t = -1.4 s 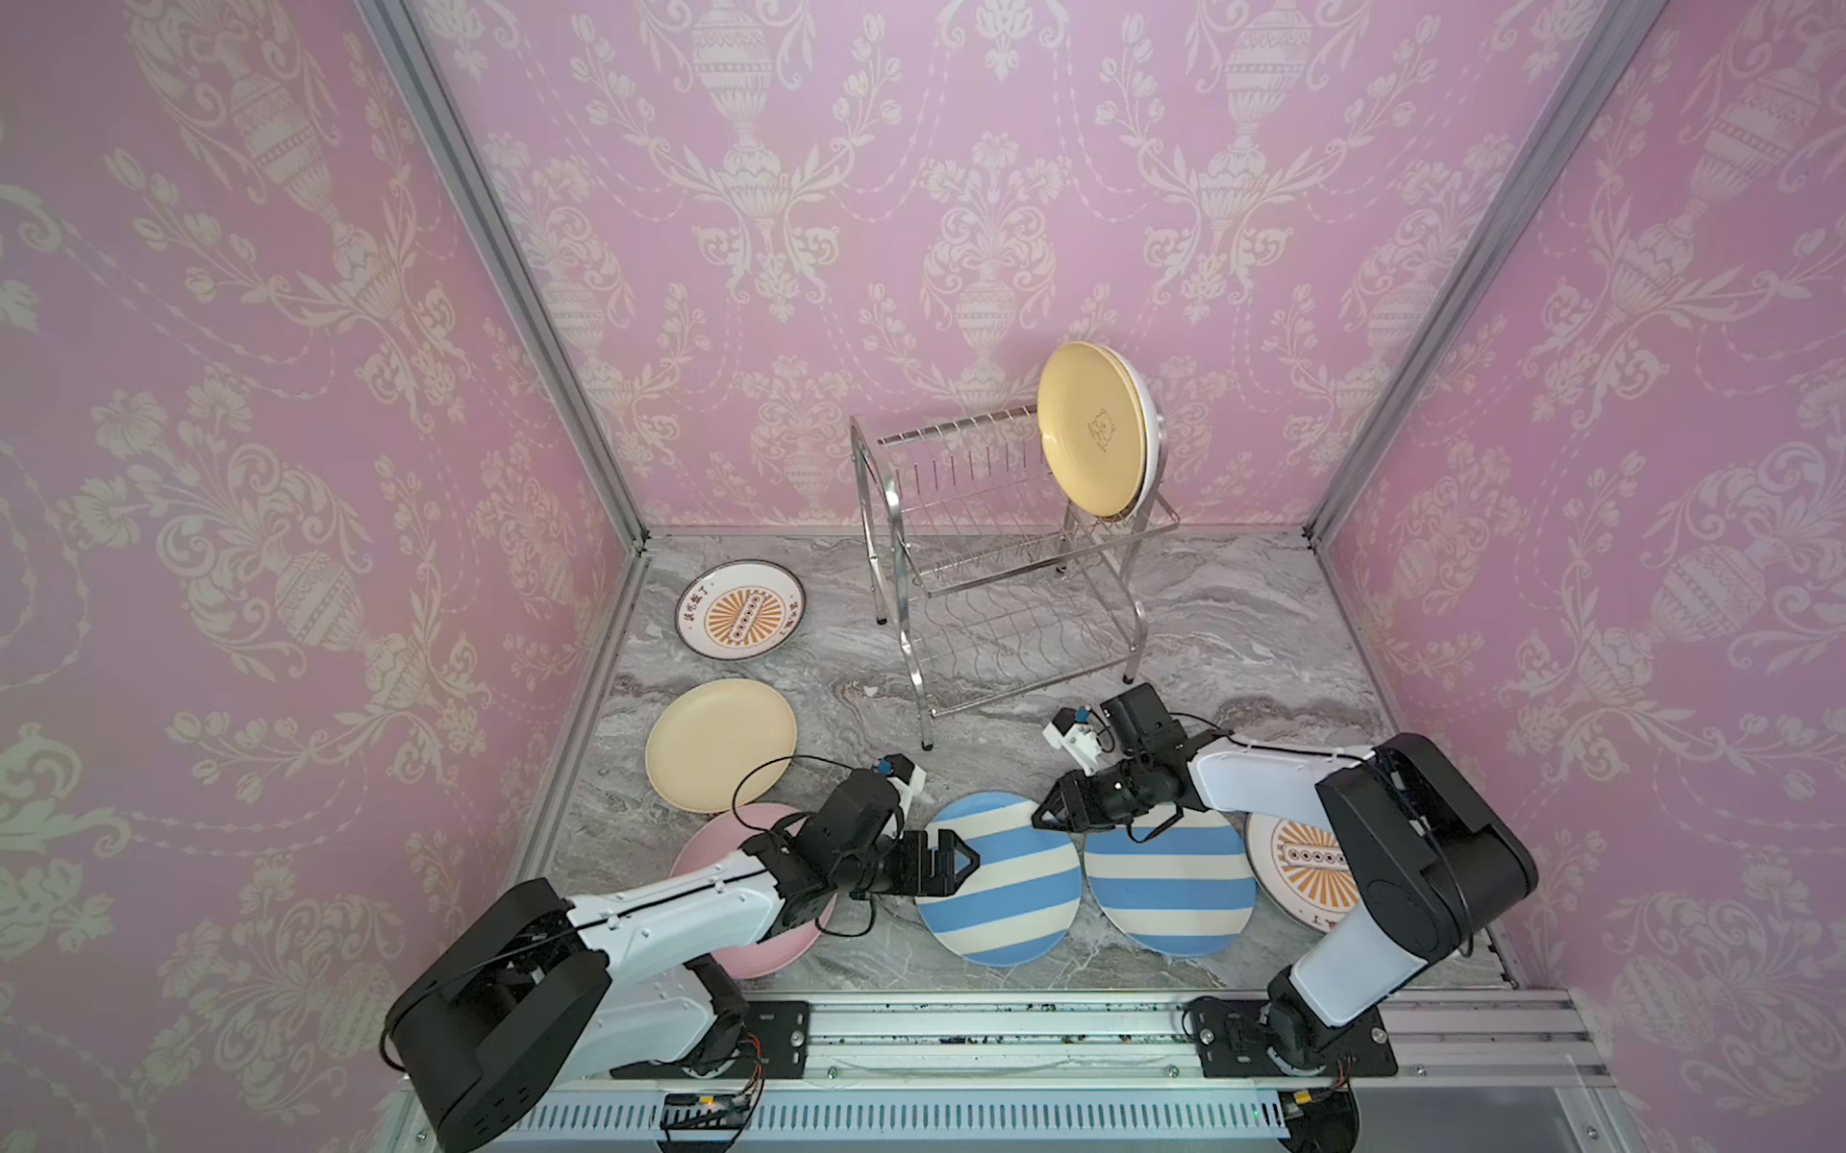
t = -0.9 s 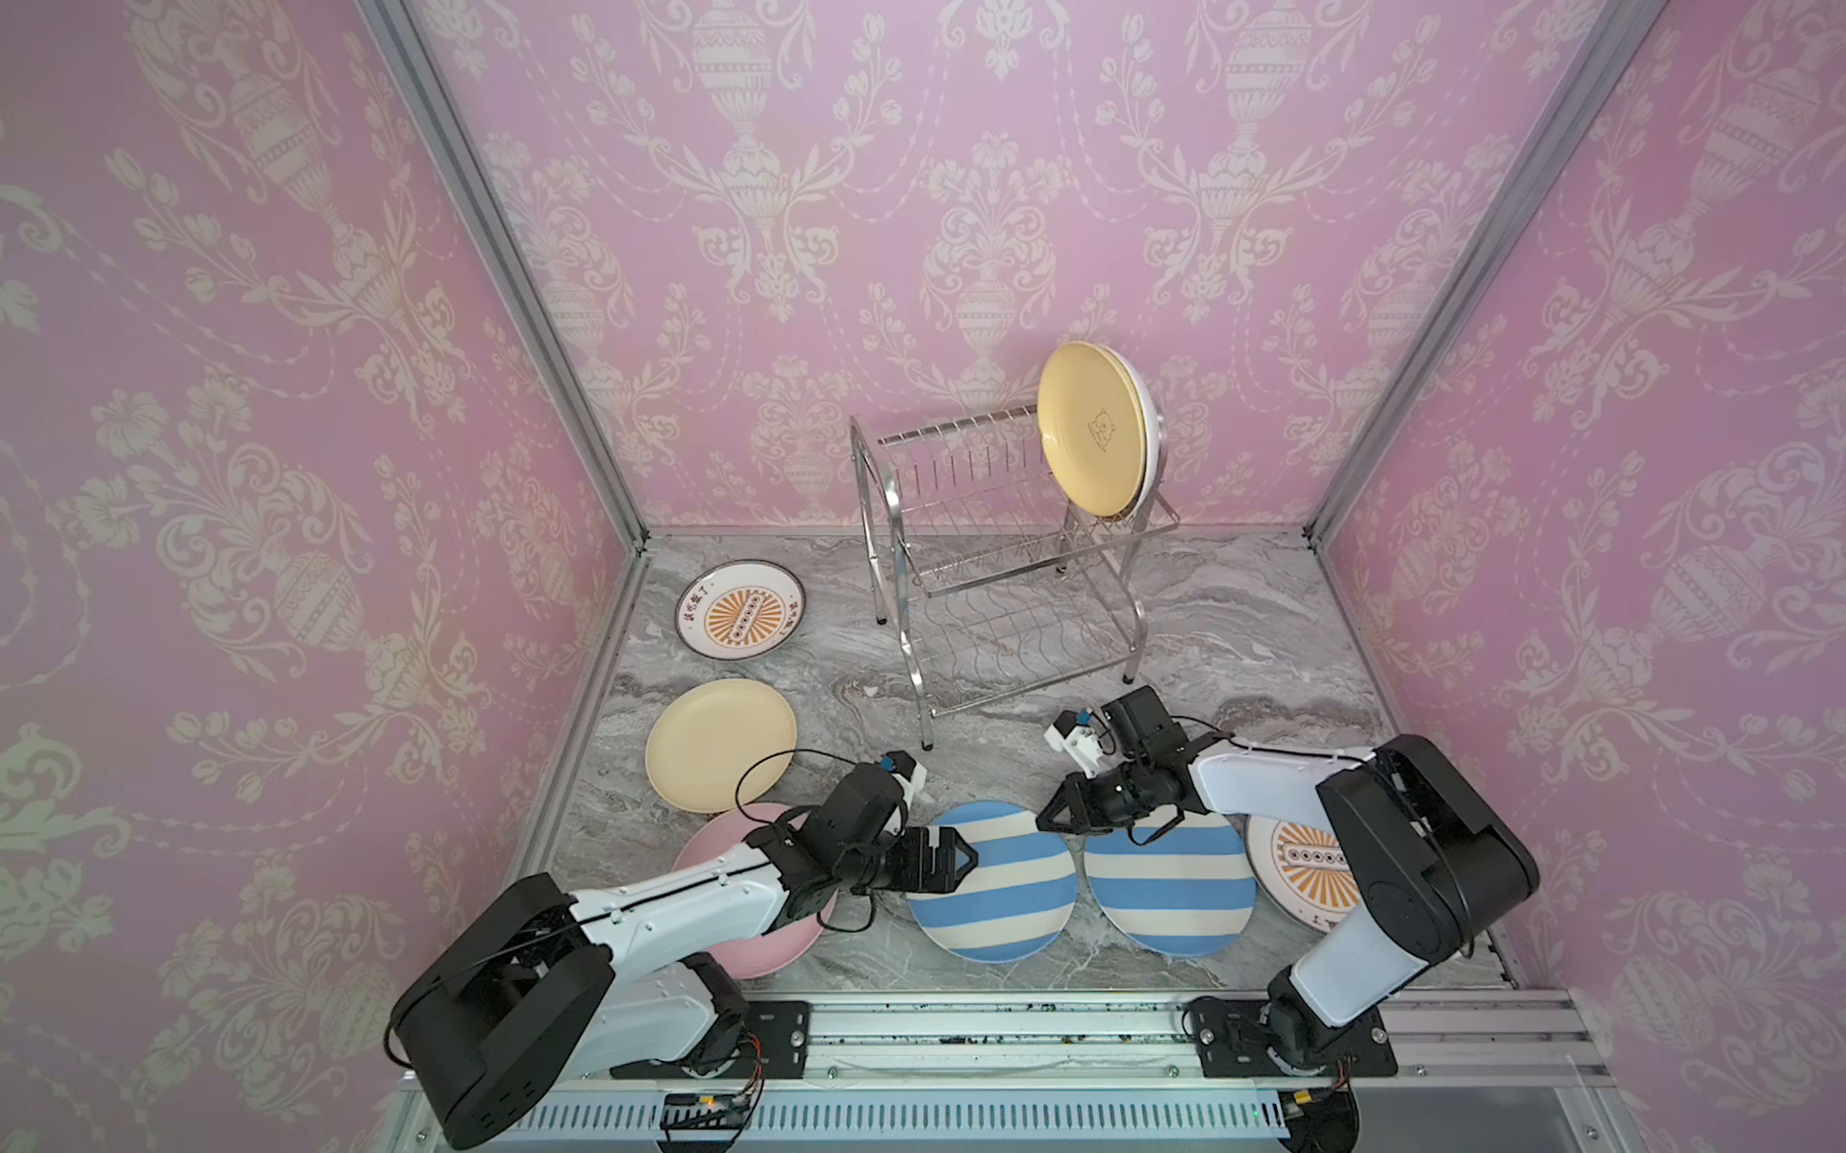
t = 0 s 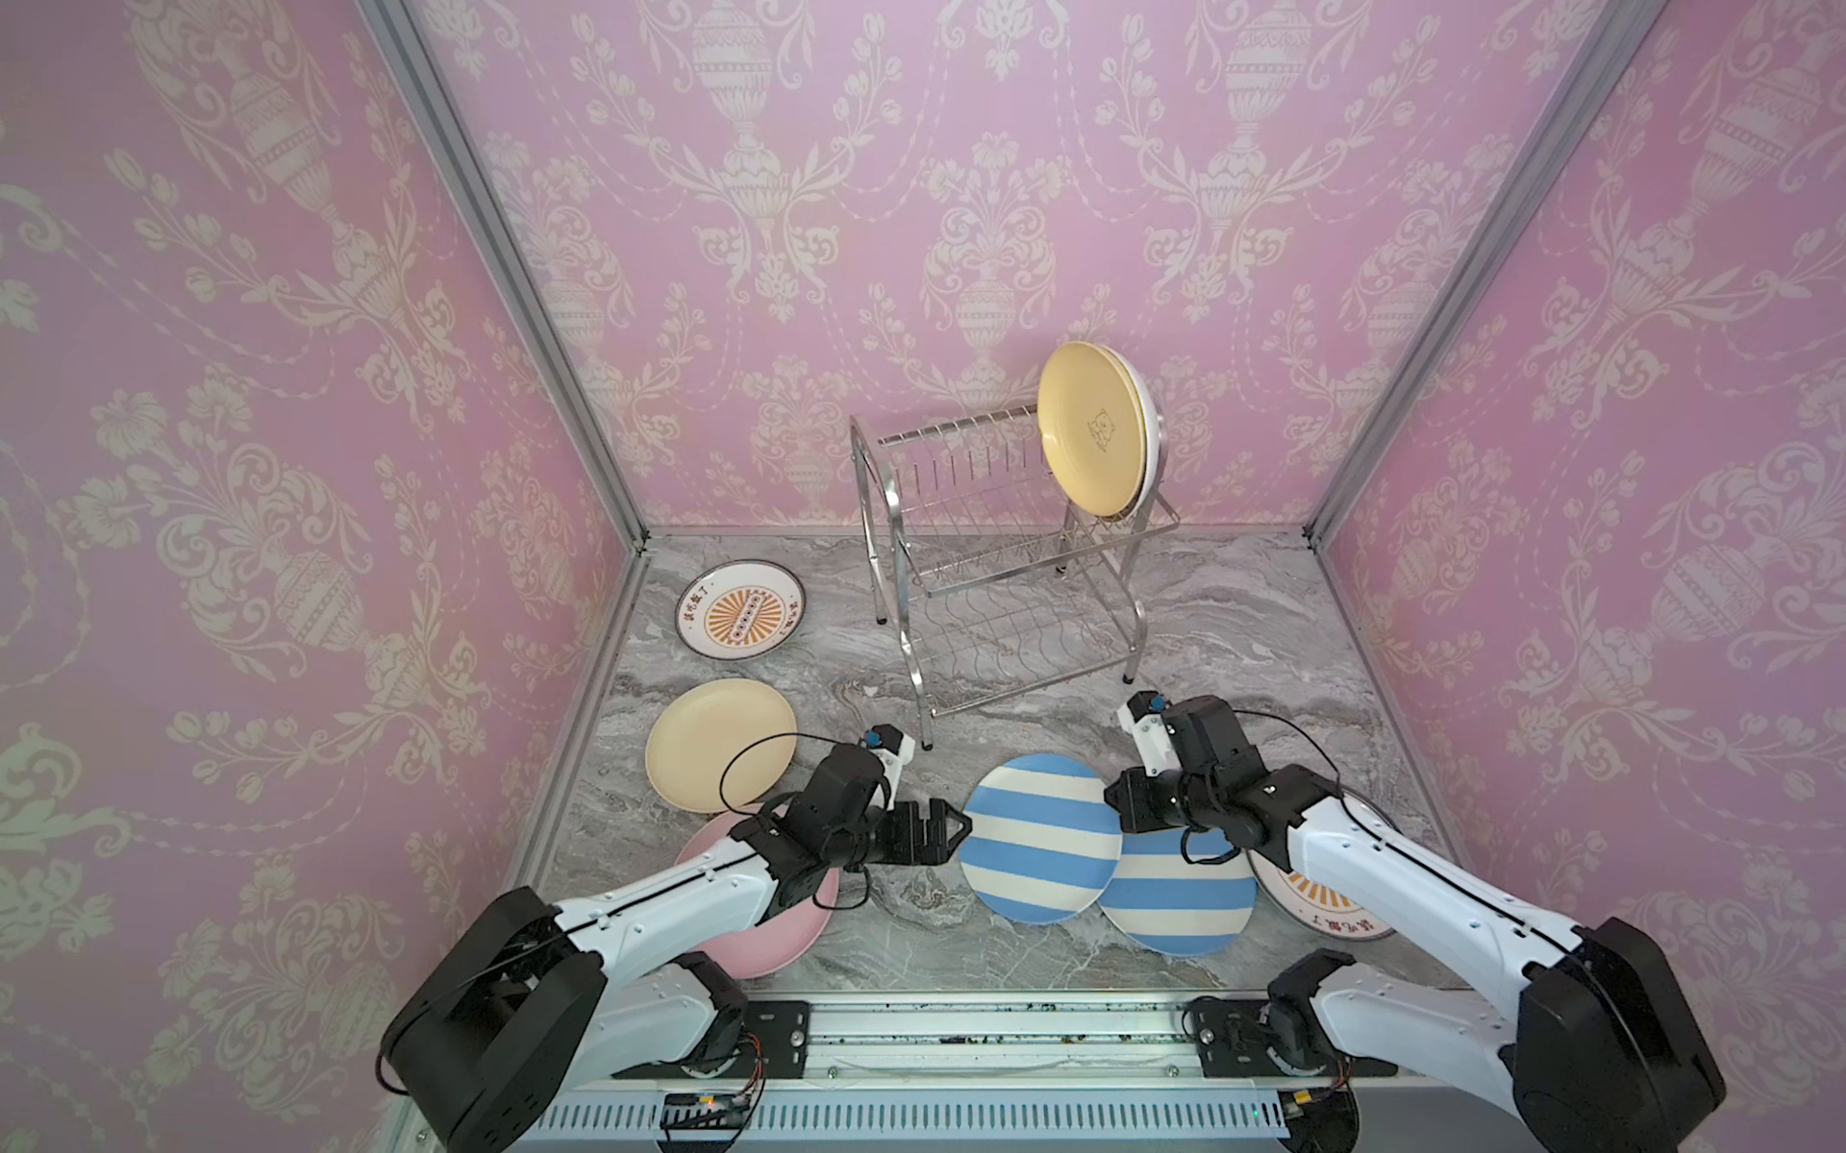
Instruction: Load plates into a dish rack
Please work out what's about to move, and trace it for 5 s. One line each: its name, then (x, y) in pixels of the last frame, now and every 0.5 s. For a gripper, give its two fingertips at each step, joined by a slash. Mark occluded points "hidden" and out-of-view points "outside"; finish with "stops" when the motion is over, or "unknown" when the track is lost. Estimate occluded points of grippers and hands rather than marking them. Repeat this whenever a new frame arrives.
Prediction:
blue and white striped plate: (1038, 839) (1041, 843) (1044, 846) (1047, 850) (1047, 842) (1055, 824) (1096, 753) (1125, 632) (1113, 463) (1080, 402) (1065, 408)
robot's left gripper: (912, 826)/(970, 827) (946, 849)/(1001, 854) (957, 845)/(1012, 850) (958, 845)/(1013, 850) (958, 844)/(1013, 849) (939, 826)/(998, 834) (883, 772)/(946, 779) (837, 676)/(906, 687) (825, 636)/(893, 646) stops
robot's right gripper: (1106, 796)/(1108, 796) (1112, 813)/(1114, 813) (1111, 826)/(1120, 827) (1104, 840)/(1116, 843) (1105, 833)/(1110, 834) (1119, 796)/(1121, 797) (1166, 717)/(1168, 716) (1201, 600)/(1204, 599) (1199, 417)/(1202, 416) (1119, 376)/(1122, 375) (1106, 380)/(1109, 379)

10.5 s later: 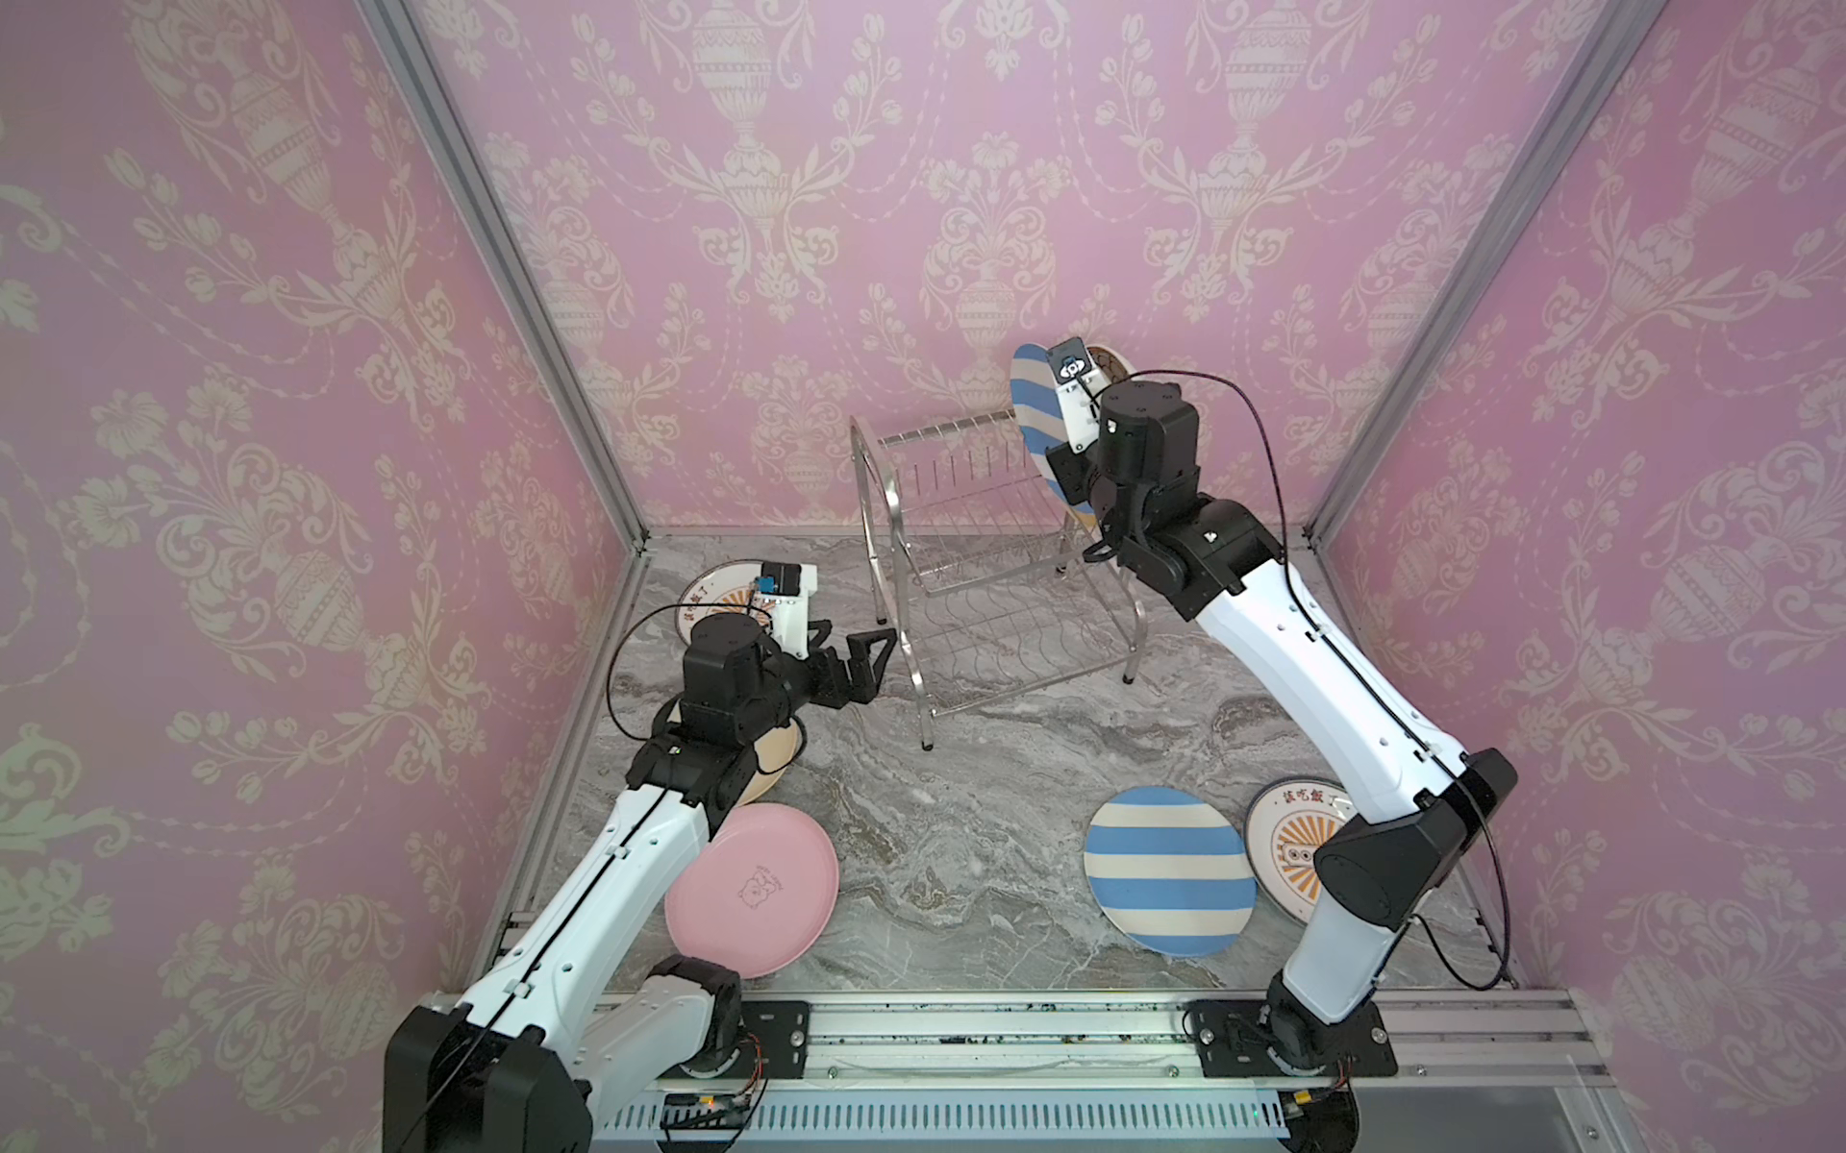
robot's right gripper: (1089, 407)/(1092, 406) (1089, 399)/(1092, 398) (1088, 409)/(1091, 408) (1084, 415)/(1086, 414) (1085, 416)/(1091, 414) (1074, 421)/(1110, 407) (1083, 398)/(1126, 382) (1083, 394)/(1129, 375) (1048, 404)/(1097, 380) (961, 490)/(1000, 464) (1009, 450)/(1052, 431)

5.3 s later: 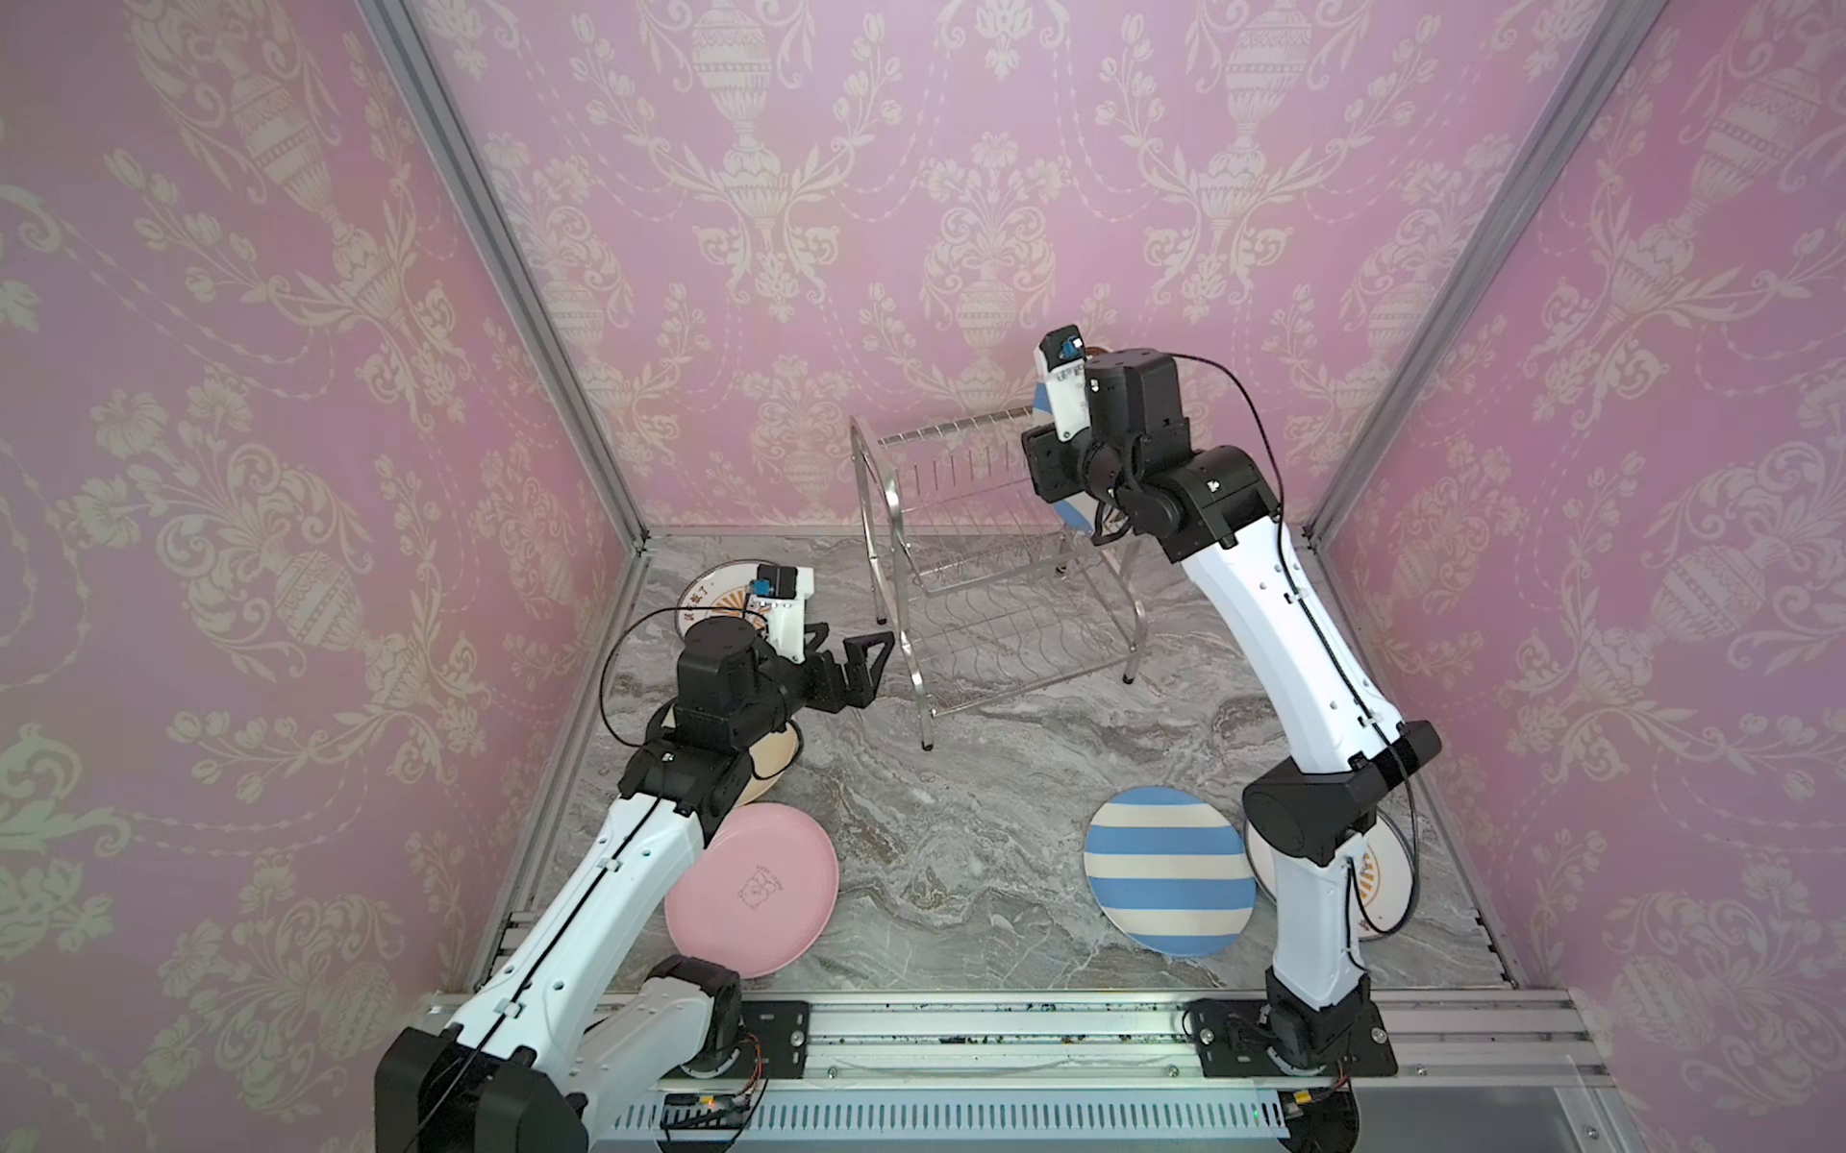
blue and white striped plate: (1168, 871) (1168, 871) (1168, 871) (1168, 871) (1168, 871) (1168, 871) (1168, 871) (1168, 871) (1164, 868) (1141, 856) (1108, 844)
robot's left gripper: (827, 629)/(892, 638) (829, 631)/(893, 640) (829, 635)/(893, 644) (874, 696)/(936, 716) (904, 769)/(962, 792) (908, 768)/(965, 791) (909, 769)/(966, 791) (914, 771)/(970, 794) (914, 772)/(970, 794) (923, 779)/(978, 799) (949, 819)/(1003, 842)
robot's right gripper: (1027, 440)/(1072, 423) (1030, 442)/(1080, 422) (1037, 453)/(1091, 428) (1195, 686)/(1259, 685) (1229, 860)/(1289, 894) (1210, 878)/(1261, 922) (1209, 866)/(1261, 908) (1207, 870)/(1261, 912) (1204, 865)/(1257, 907) (1178, 843)/(1220, 882) (1150, 834)/(1186, 867)

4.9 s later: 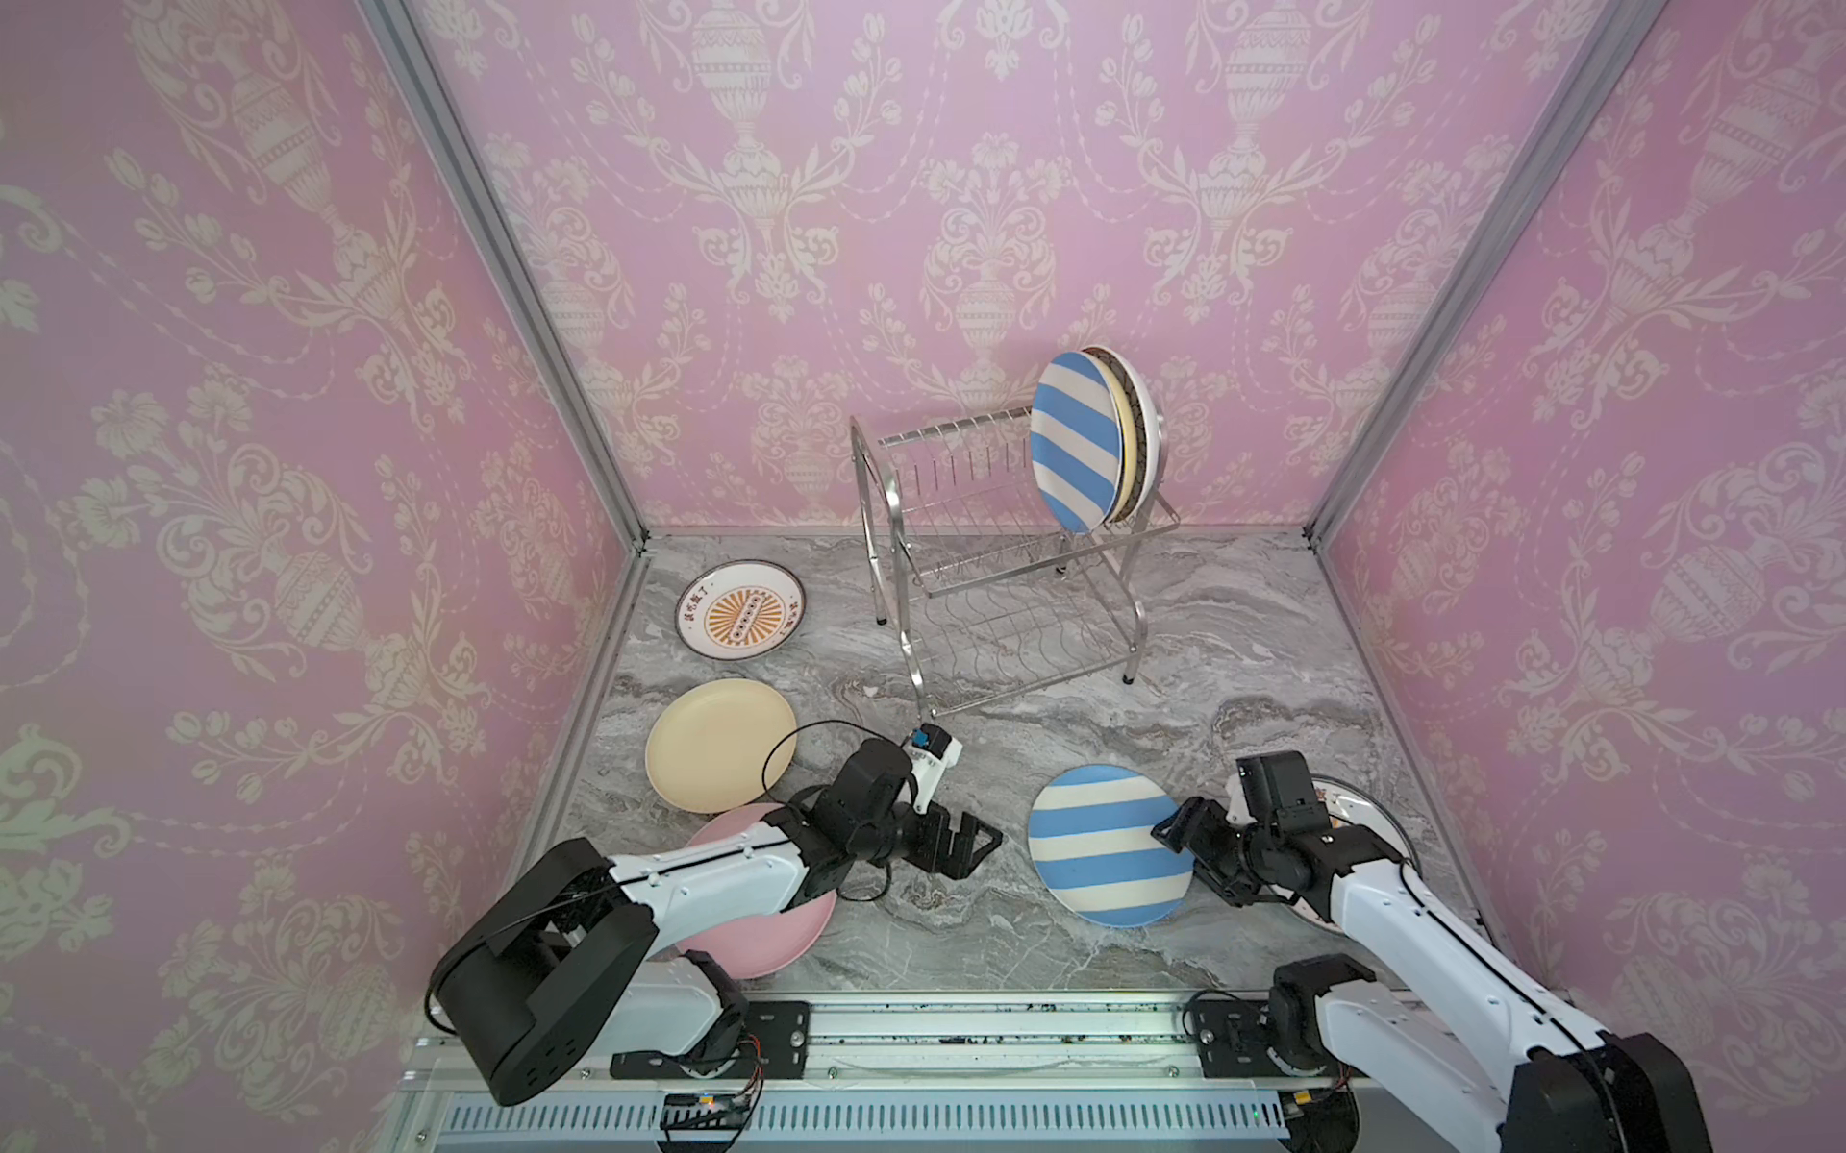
blue and white striped plate: (1111, 845) (1097, 841) (1080, 833) (1074, 830) (1075, 830) (1071, 830) (1074, 835) (1083, 824) (1104, 768) (1113, 658) (1111, 473)
robot's left gripper: (945, 816)/(999, 839) (983, 812)/(1035, 836) (1013, 801)/(1064, 829) (986, 774)/(1044, 807) (986, 795)/(1042, 826) (995, 793)/(1051, 817) (1003, 792)/(1059, 815) (1006, 792)/(1061, 814) (982, 748)/(1042, 773) (907, 691)/(974, 715) (838, 682)/(909, 698)
robot's right gripper: (1153, 834)/(1189, 868) (1138, 833)/(1173, 860) (1126, 829)/(1154, 850) (1120, 824)/(1146, 844) (1121, 828)/(1145, 846) (1118, 834)/(1134, 847) (1128, 841)/(1136, 848) (1141, 837)/(1142, 838) (1172, 755)/(1175, 756) (1191, 654)/(1193, 653) (1185, 467)/(1188, 467)

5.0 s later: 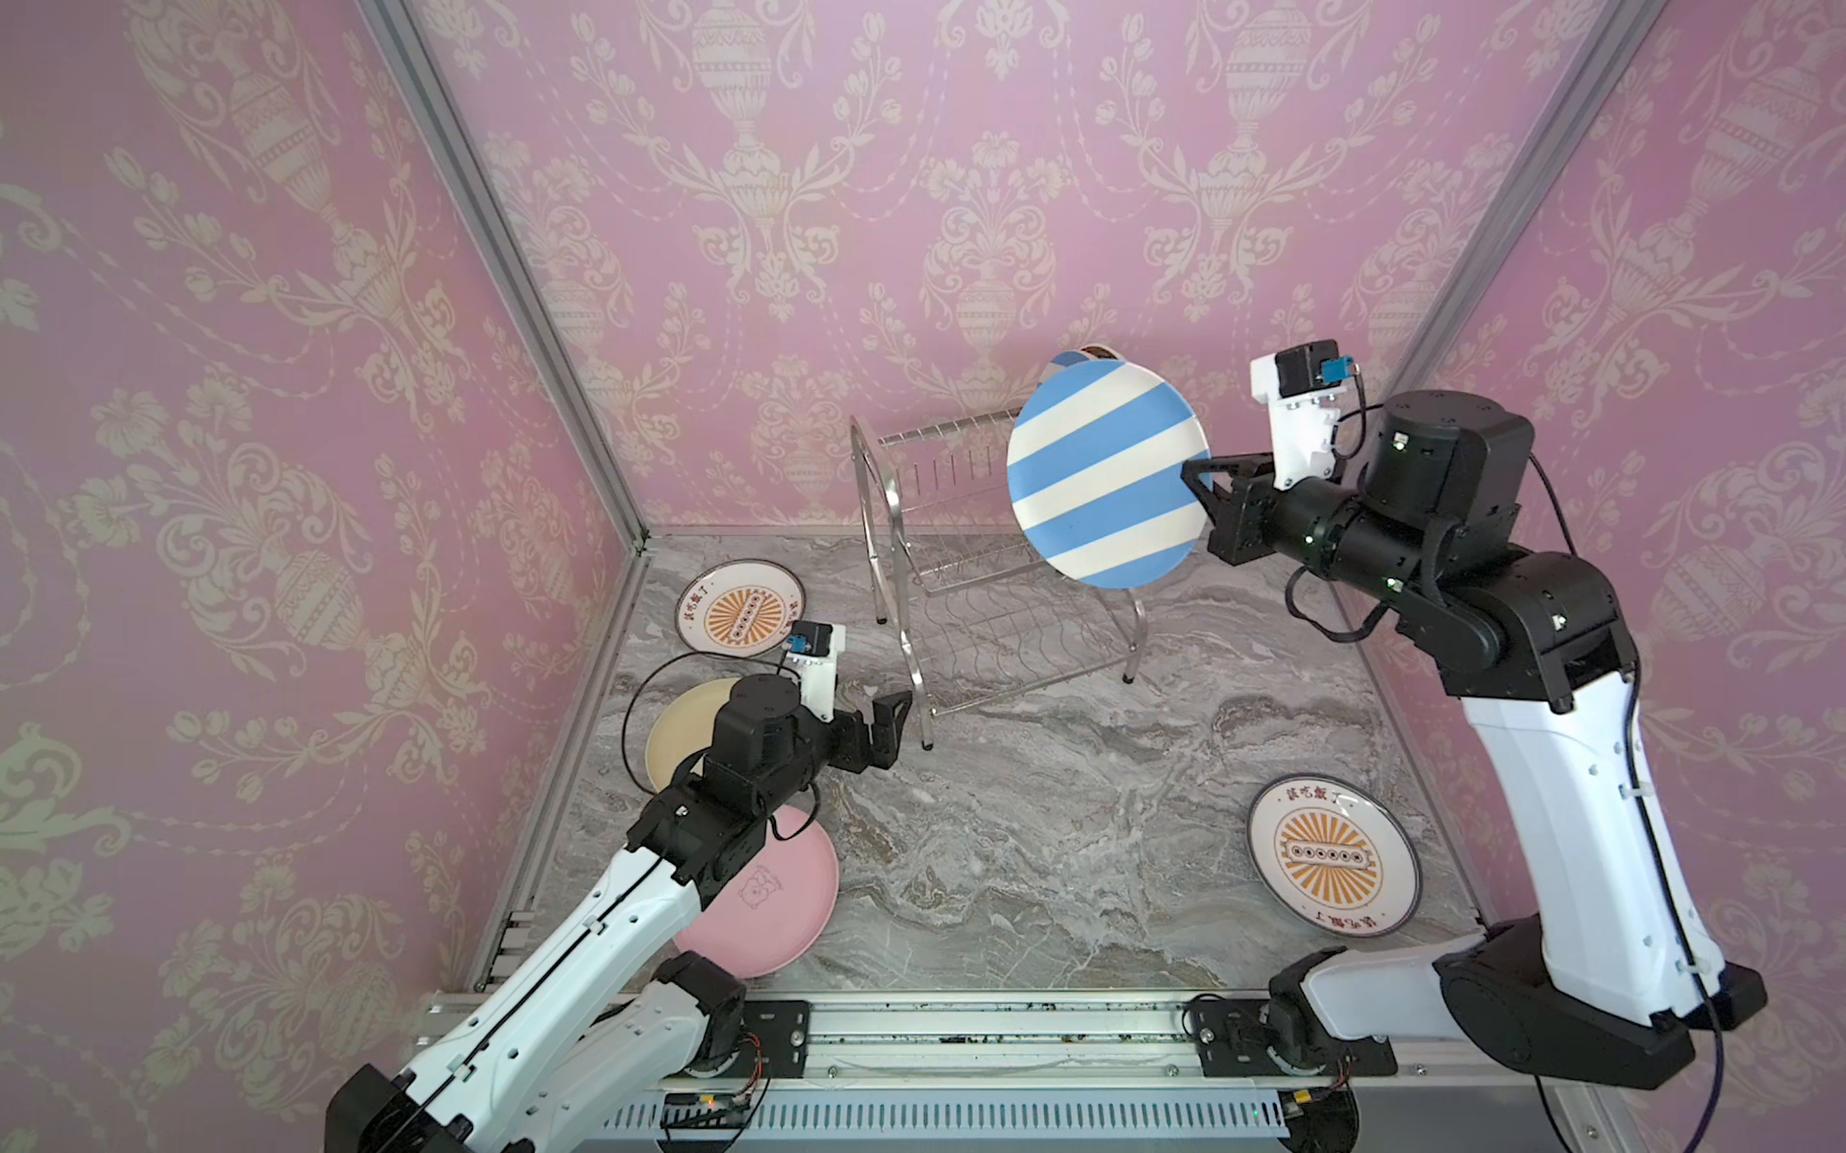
blue and white striped plate: (1111, 473) (1080, 435) (1050, 398) (1038, 406) (1038, 435) (1049, 441) stops
robot's left gripper: (838, 682)/(909, 698) (807, 687)/(880, 695) stops
robot's right gripper: (1185, 468)/(1188, 467) (1088, 393)/(1091, 392) (1089, 392)/(1092, 391) (1080, 401)/(1083, 400) (1070, 423)/(1073, 422) (1075, 433)/(1079, 432) (1065, 435)/(1092, 427) (1074, 426)/(1116, 414) (1109, 412)/(1168, 397) (1243, 499)/(1313, 492) (1263, 679)/(1330, 687)

